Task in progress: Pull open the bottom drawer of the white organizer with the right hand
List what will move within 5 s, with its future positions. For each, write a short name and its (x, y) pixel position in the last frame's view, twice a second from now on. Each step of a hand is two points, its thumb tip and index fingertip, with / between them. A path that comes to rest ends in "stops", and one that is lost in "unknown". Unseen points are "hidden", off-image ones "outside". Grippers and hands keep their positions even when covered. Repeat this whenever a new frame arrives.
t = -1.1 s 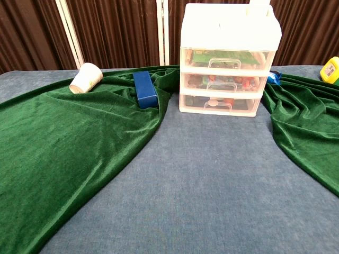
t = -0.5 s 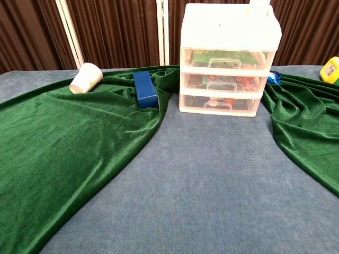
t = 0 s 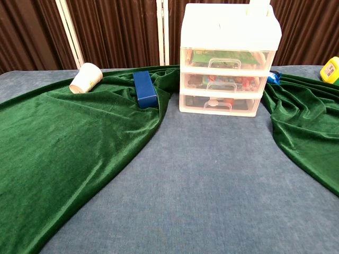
right robot hand: outside (278, 103)/(267, 91) (247, 116)/(240, 107) (225, 117)/(221, 111) (216, 112)/(213, 106) (212, 111)/(209, 106) (211, 111)/(207, 107) (211, 110)/(205, 107) (211, 113)/(204, 109) (214, 118)/(203, 115) (221, 115)/(208, 108)

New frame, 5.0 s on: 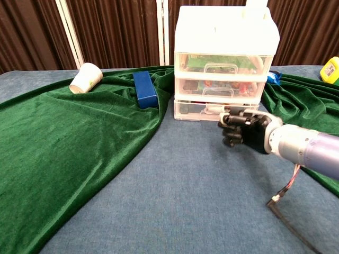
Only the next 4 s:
clear bottom drawer: (216, 108) (216, 108) (216, 108) (216, 108) (216, 112) (217, 119) (219, 124) (223, 127) (224, 128)
right robot hand: (221, 115)/(208, 108) (237, 107)/(223, 96) (243, 112)/(230, 104) (243, 114)/(231, 104) (242, 116)/(230, 111) (244, 121)/(232, 120) (252, 124)/(240, 114) (263, 124)/(251, 98) outside

